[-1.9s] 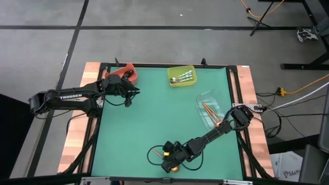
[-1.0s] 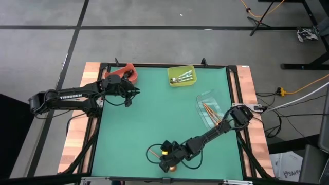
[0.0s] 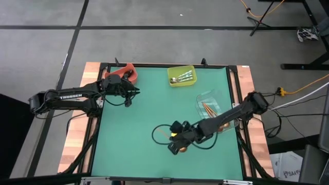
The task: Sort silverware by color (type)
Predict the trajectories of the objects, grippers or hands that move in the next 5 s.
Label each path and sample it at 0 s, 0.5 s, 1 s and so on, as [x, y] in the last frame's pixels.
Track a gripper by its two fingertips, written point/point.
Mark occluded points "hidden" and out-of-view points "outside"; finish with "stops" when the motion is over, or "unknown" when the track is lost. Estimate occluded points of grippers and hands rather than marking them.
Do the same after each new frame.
copper spoon: [172, 140] [192, 127] [208, 115] [215, 111] [220, 109] [221, 108] [221, 108] [220, 109] [220, 109] [219, 110] [216, 113]
robot's left gripper: [140, 90]/[140, 92] [140, 90]/[140, 92] [140, 94]/[140, 97] [131, 103]/[130, 105] [126, 108]/[125, 110] [132, 108]/[131, 110] [132, 104]/[132, 107] [133, 105]/[133, 107] [133, 105]/[133, 107] [132, 104]/[132, 107] [128, 102]/[128, 104]
robot's right gripper: [170, 139]/[170, 139] [187, 124]/[187, 124] [207, 111]/[207, 111] [213, 104]/[213, 104] [219, 103]/[219, 103] [218, 104]/[218, 104] [218, 103]/[218, 103] [217, 103]/[217, 103] [216, 104]/[216, 104] [216, 105]/[216, 105] [215, 106]/[215, 106]

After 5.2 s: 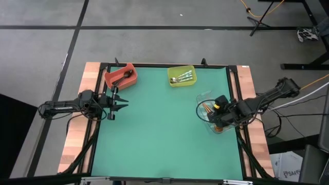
copper spoon: [215, 114] [212, 117] [211, 118] stops
robot's right gripper: [214, 108]/[214, 108] [212, 112]/[212, 112] [213, 112]/[213, 112] [213, 116]/[213, 116] [212, 117]/[212, 117] [212, 117]/[212, 117] [211, 118]/[214, 116] [211, 118]/[213, 116] [209, 114]/[210, 114] [200, 111]/[200, 111] [201, 105]/[201, 105]

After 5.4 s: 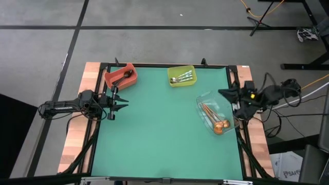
robot's right gripper: [217, 93]/[217, 93] [215, 98]/[215, 98] [210, 100]/[210, 100] [209, 97]/[209, 97] [210, 98]/[210, 98] [207, 99]/[207, 99] stops

